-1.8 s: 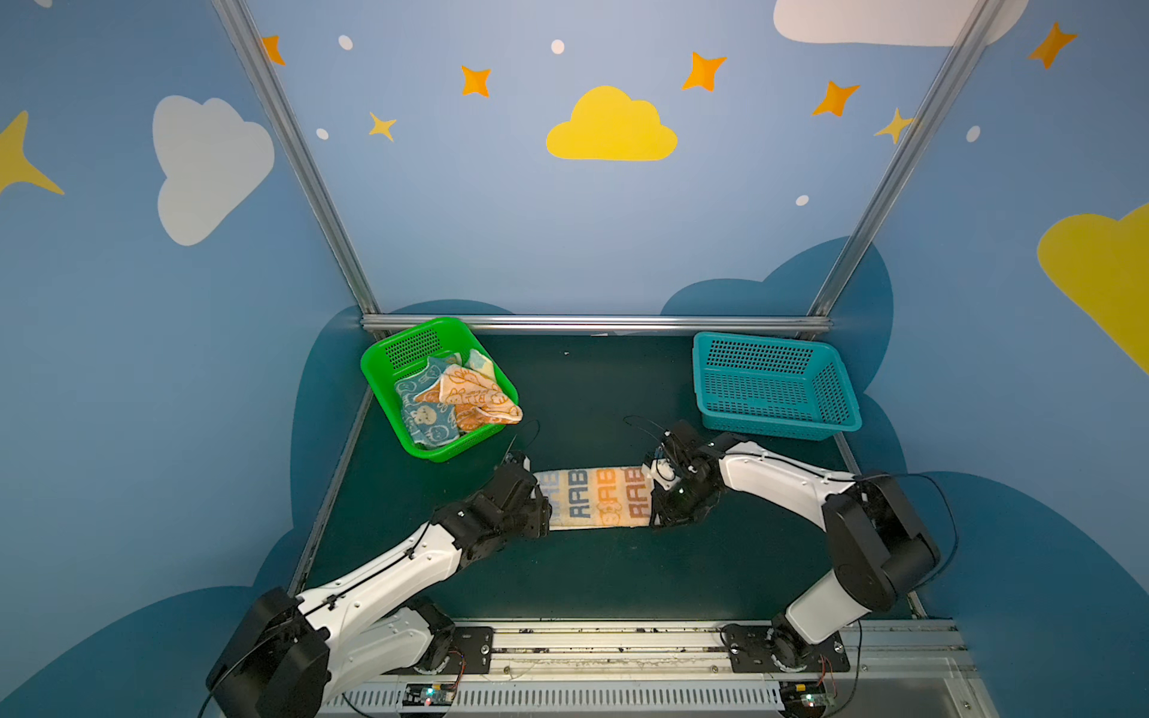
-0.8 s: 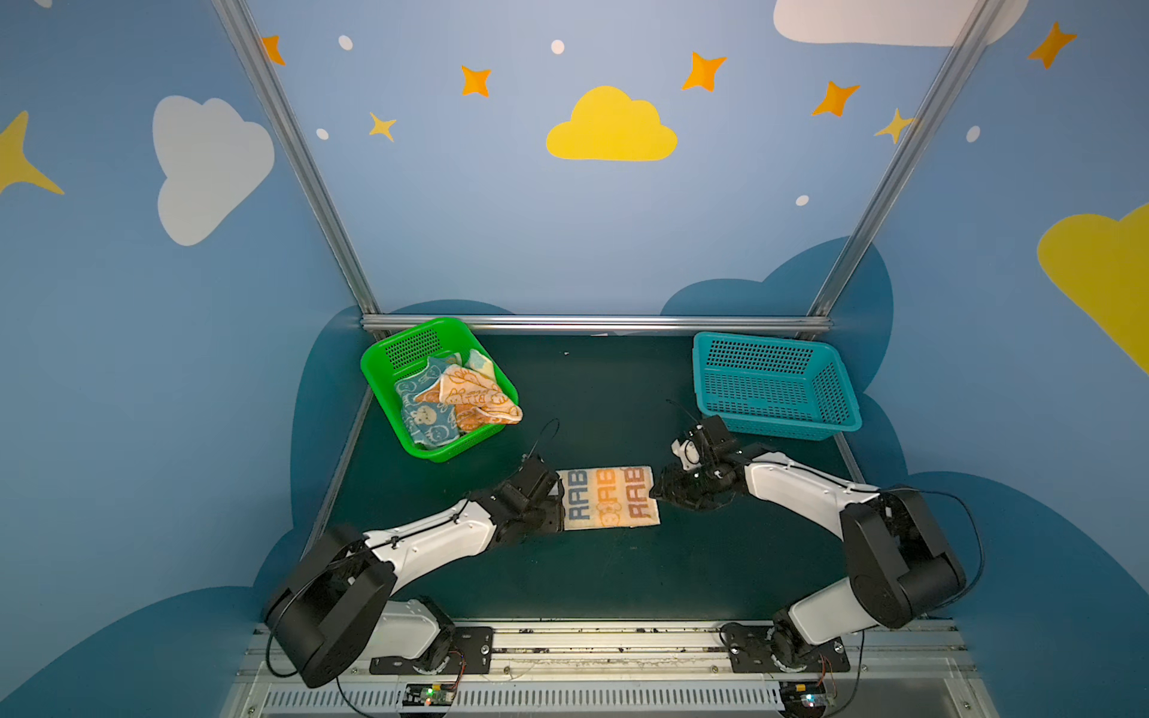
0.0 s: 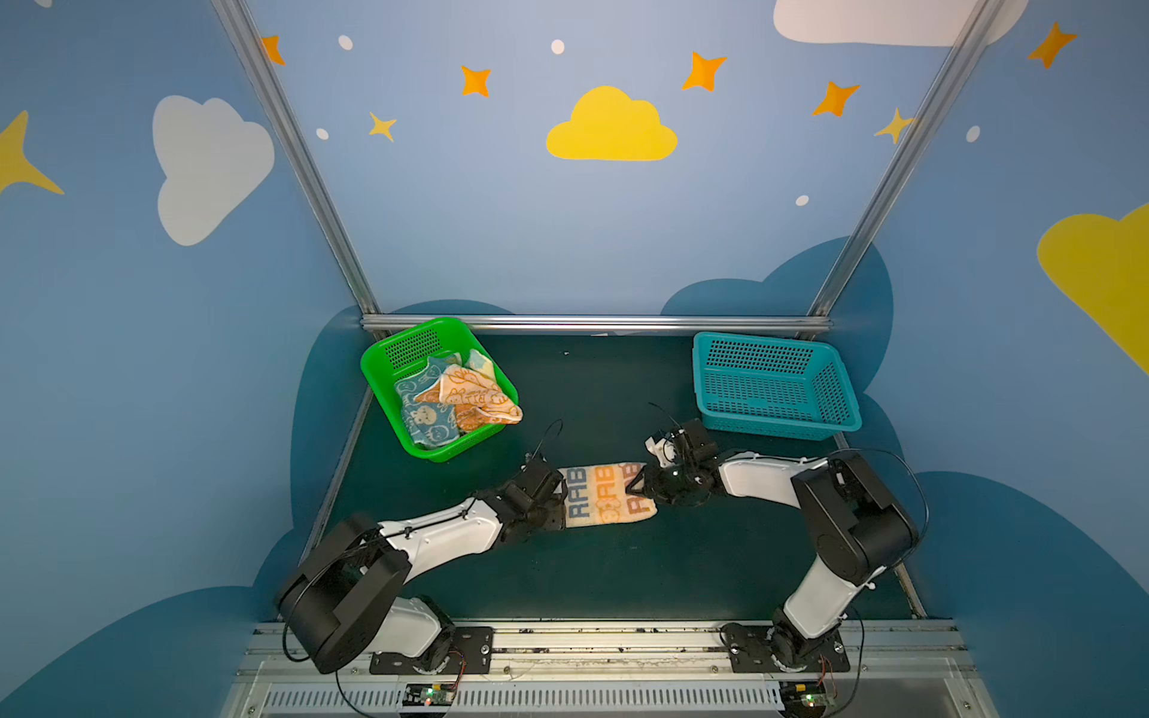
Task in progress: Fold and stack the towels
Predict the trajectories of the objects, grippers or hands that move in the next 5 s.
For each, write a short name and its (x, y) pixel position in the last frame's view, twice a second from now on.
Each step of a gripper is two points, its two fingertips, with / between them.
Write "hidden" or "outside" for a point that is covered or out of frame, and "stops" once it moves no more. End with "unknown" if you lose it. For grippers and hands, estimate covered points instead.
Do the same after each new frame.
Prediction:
white towel with coloured letters: (594, 495) (591, 485) (619, 438) (650, 400) (689, 378) (727, 368) (750, 386) (752, 390) stops
robot's left gripper: (540, 512)/(565, 513) (537, 504)/(578, 505) (536, 487)/(577, 489) (532, 488)/(574, 490) (529, 490)/(571, 492) (529, 493)/(571, 494) (525, 487)/(568, 488) (528, 482)/(570, 482) (524, 476)/(567, 476) (489, 425)/(533, 415) (453, 403)/(492, 385)
robot's right gripper: (628, 492)/(637, 495) (624, 476)/(624, 476) (642, 414)/(642, 414) (680, 372)/(680, 372) (717, 362)/(717, 362) (764, 359)/(764, 359) (783, 375)/(783, 375) (779, 389)/(810, 392) (768, 376)/(803, 377) (723, 366)/(761, 365) (686, 397)/(720, 393)

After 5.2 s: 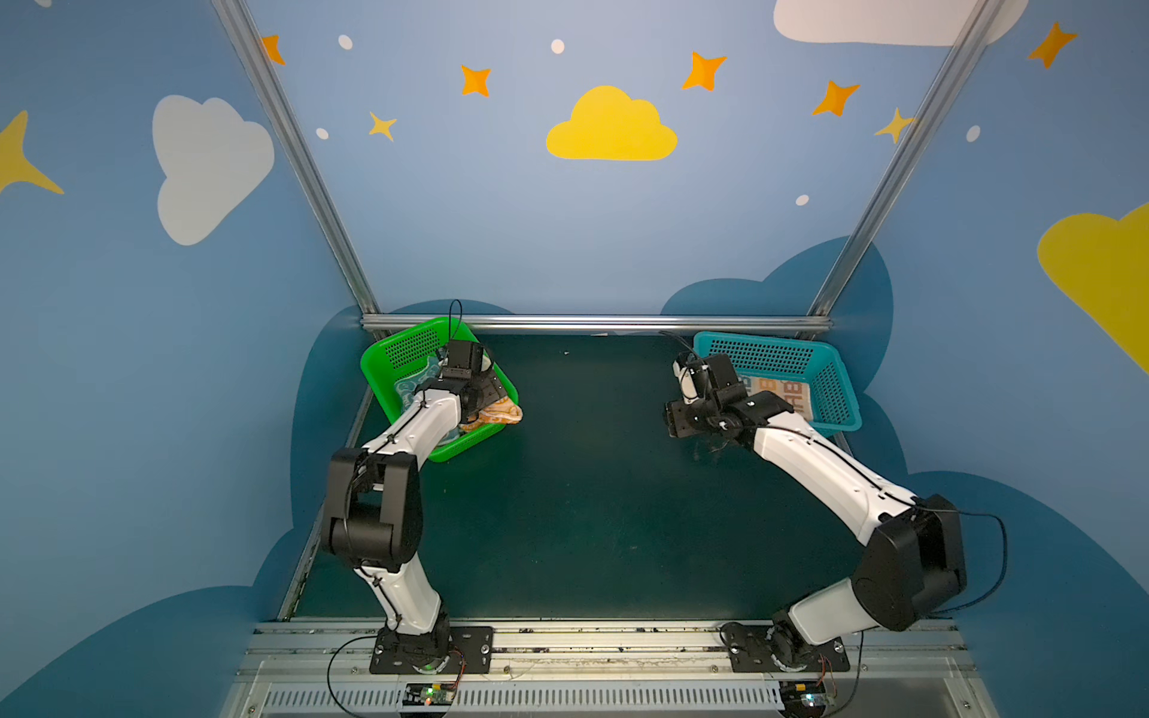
orange bunny-print towel: (472, 397) (472, 400) (521, 386) (586, 442) (606, 472) (605, 470) (605, 470) (602, 469) (600, 469) (598, 458) (597, 445)
robot's left gripper: (461, 404)/(495, 388) (485, 387)/(485, 387) (538, 351)/(539, 351) (607, 399)/(607, 399) (593, 422)/(598, 423) (558, 404)/(597, 414) (500, 409)/(544, 407) (472, 418)/(516, 407) (472, 417)/(517, 408) (487, 416)/(531, 416) (530, 431)/(565, 458)
robot's right gripper: (667, 414)/(695, 409) (663, 435)/(678, 432) (658, 433)/(685, 428) (671, 434)/(699, 428) (675, 444)/(702, 436) (648, 471)/(666, 449) (620, 520)/(627, 493) (613, 524)/(623, 502) (614, 519)/(619, 512) (623, 495)/(623, 495) (628, 461)/(628, 461)

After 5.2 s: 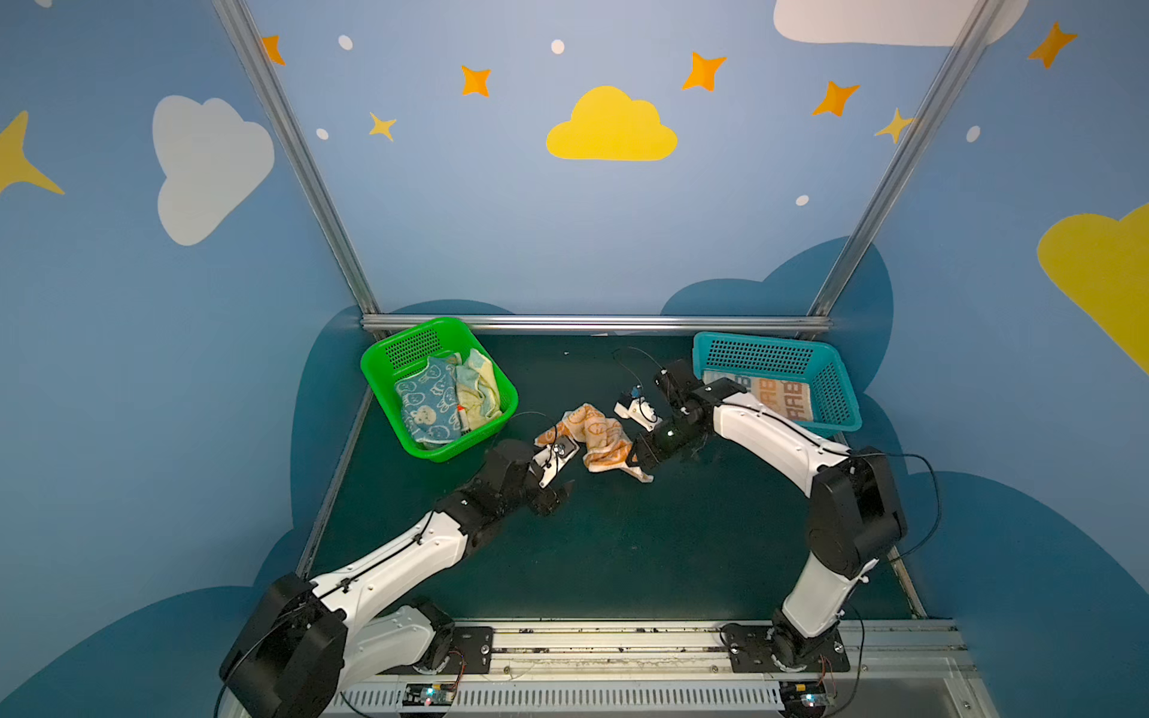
orange bunny-print towel: (596, 440) (595, 441) (594, 442) (592, 443) (592, 447) (589, 445) (588, 446) (587, 447) (590, 441) (597, 426) (604, 412)
robot's left gripper: (549, 450)/(572, 481) (584, 464)/(595, 490) (593, 457)/(601, 476) (598, 453)/(600, 459) (591, 447)/(592, 447) (557, 443)/(557, 444) (551, 440)/(551, 440) (544, 442)/(544, 442) (546, 438)/(546, 438) (559, 376)/(559, 376) (563, 344)/(563, 344)
robot's right gripper: (628, 463)/(628, 463) (627, 462)/(627, 462) (626, 462)/(626, 462) (624, 462)/(624, 462) (619, 471)/(642, 458) (629, 460)/(654, 448) (604, 501)/(623, 483) (599, 497)/(609, 485) (614, 481)/(614, 481) (645, 389)/(645, 389) (677, 355)/(677, 355)

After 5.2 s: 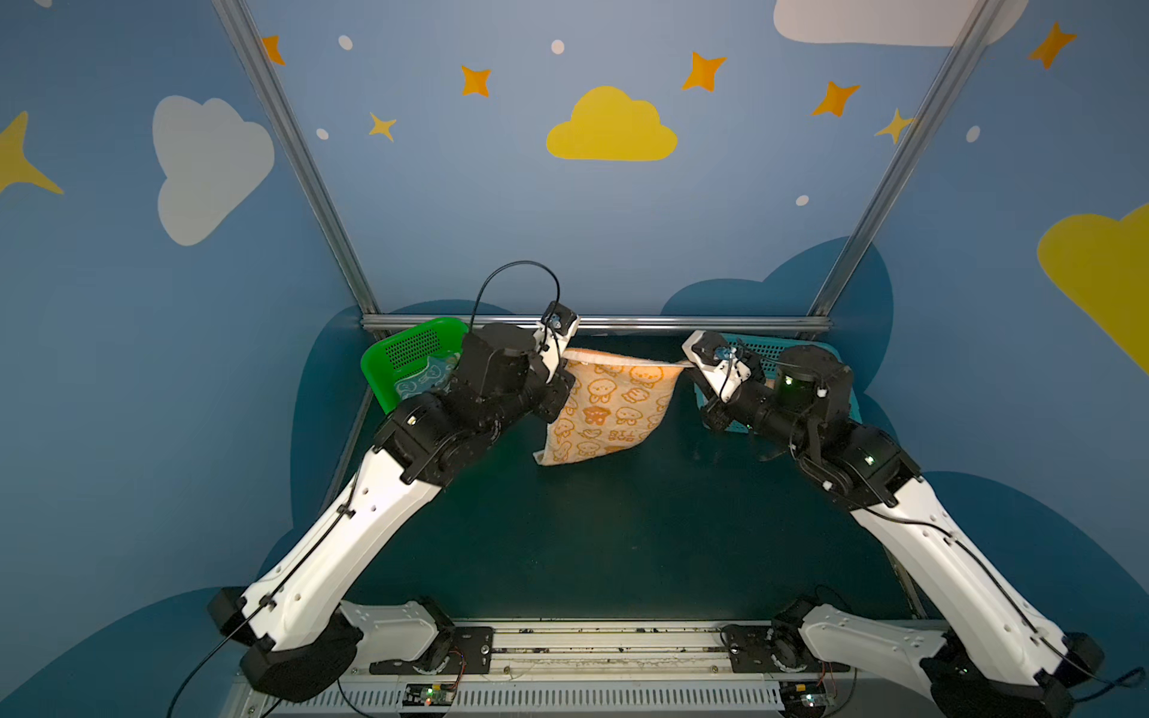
orange bunny-print towel: (607, 406) (599, 438) (608, 449) (619, 461) (621, 450) (608, 433) (597, 426) (594, 440) (590, 453) stops
robot's left gripper: (562, 358)/(562, 358) (558, 381)/(558, 381) (562, 387)/(562, 387) (559, 397)/(559, 397) (575, 371)/(575, 371) (558, 331)/(558, 331) (559, 343)/(559, 343) (554, 367)/(554, 367) (545, 404)/(545, 404) (541, 427)/(541, 427) (539, 453)/(539, 453)
robot's right gripper: (685, 364)/(685, 364) (678, 393)/(678, 393) (696, 389)/(696, 389) (699, 407)/(699, 406) (691, 375)/(691, 374) (668, 342)/(669, 342) (651, 353)/(651, 353) (644, 386)/(644, 386) (634, 437)/(634, 437) (631, 465)/(631, 465) (626, 494)/(626, 494)

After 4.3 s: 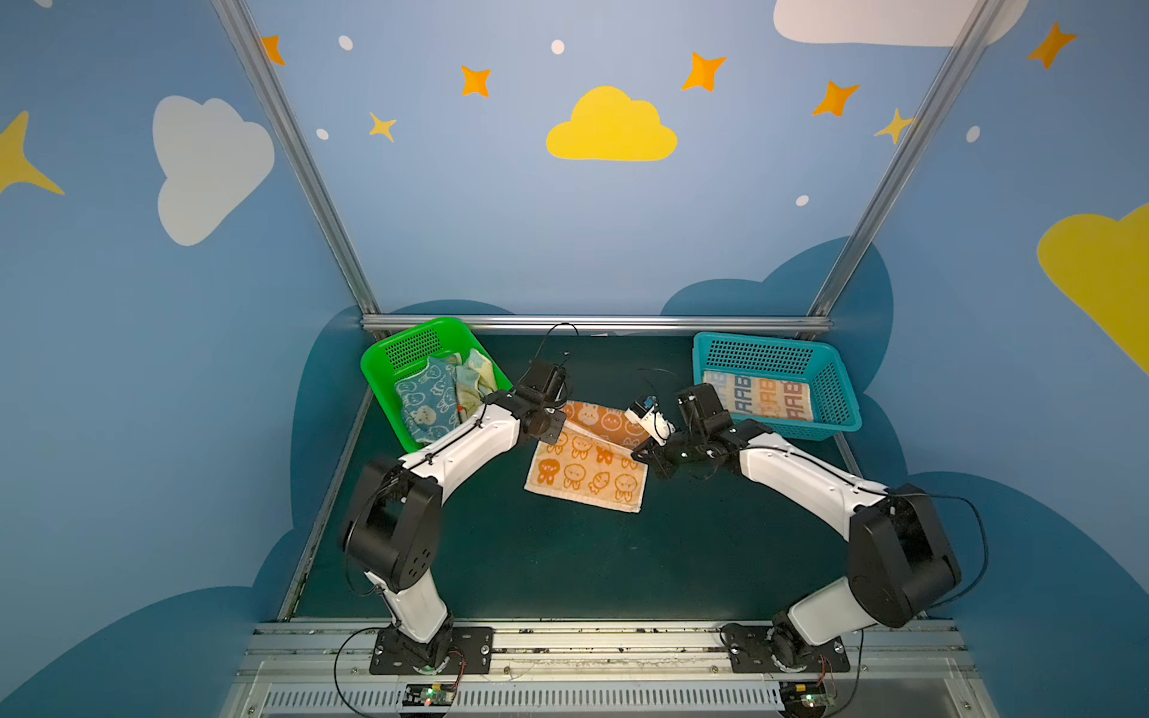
robot's left gripper: (544, 420)/(544, 420) (539, 443)/(539, 443) (539, 461)/(540, 462) (524, 458)/(548, 467) (509, 446)/(544, 453) (518, 426)/(552, 432) (539, 401)/(567, 406) (550, 403)/(570, 407) (562, 408)/(563, 408) stops
robot's right gripper: (634, 455)/(634, 455) (627, 482)/(627, 482) (623, 509)/(624, 509) (622, 522)/(628, 517) (622, 530)/(630, 522) (625, 477)/(644, 469) (629, 470)/(648, 465) (635, 468)/(654, 463) (645, 441)/(663, 436) (642, 428)/(658, 421) (641, 429)/(654, 423)

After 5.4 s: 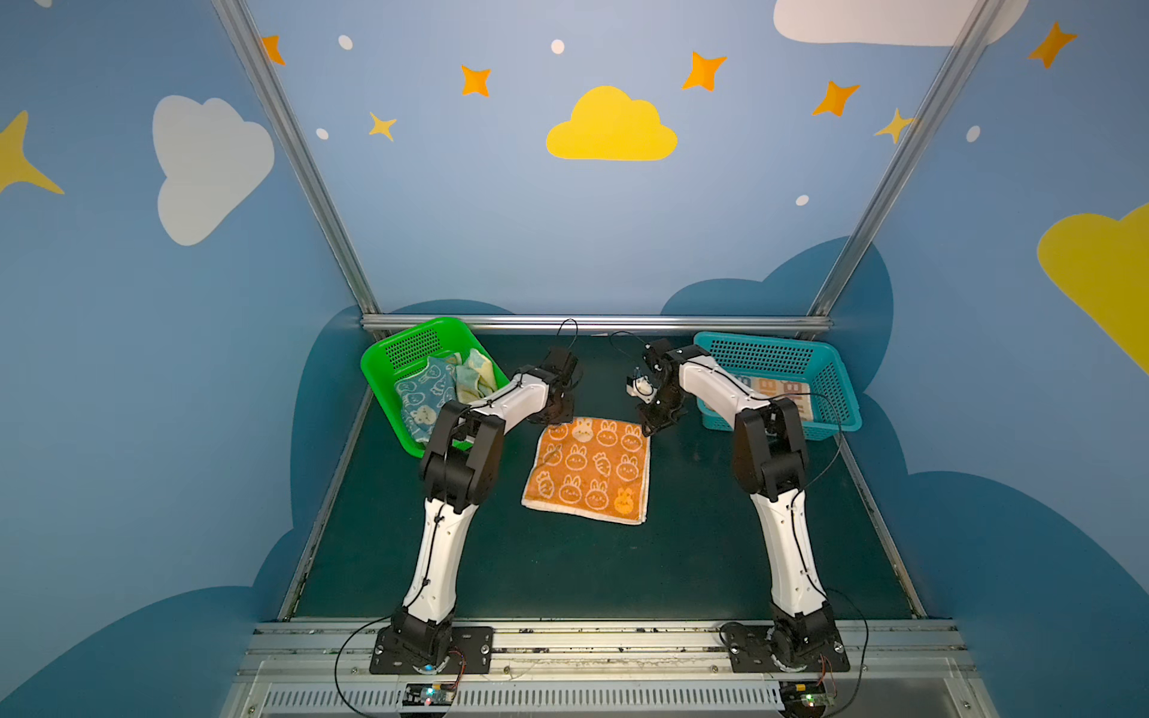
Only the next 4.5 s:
robot's left gripper: (555, 417)/(555, 417) (554, 418)/(554, 418) (554, 418)/(554, 418) (552, 419)/(552, 419) (552, 406)/(552, 406) (549, 402)/(549, 402) (542, 406)/(542, 406) (538, 429)/(538, 429) (533, 452)/(533, 452) (534, 463)/(535, 463)
robot's right gripper: (645, 434)/(653, 430) (635, 421)/(647, 415) (637, 431)/(648, 428) (642, 431)/(642, 431) (645, 426)/(645, 426) (647, 420)/(647, 420) (643, 433)/(643, 433) (637, 466)/(637, 466) (632, 490)/(632, 490) (628, 505)/(629, 505)

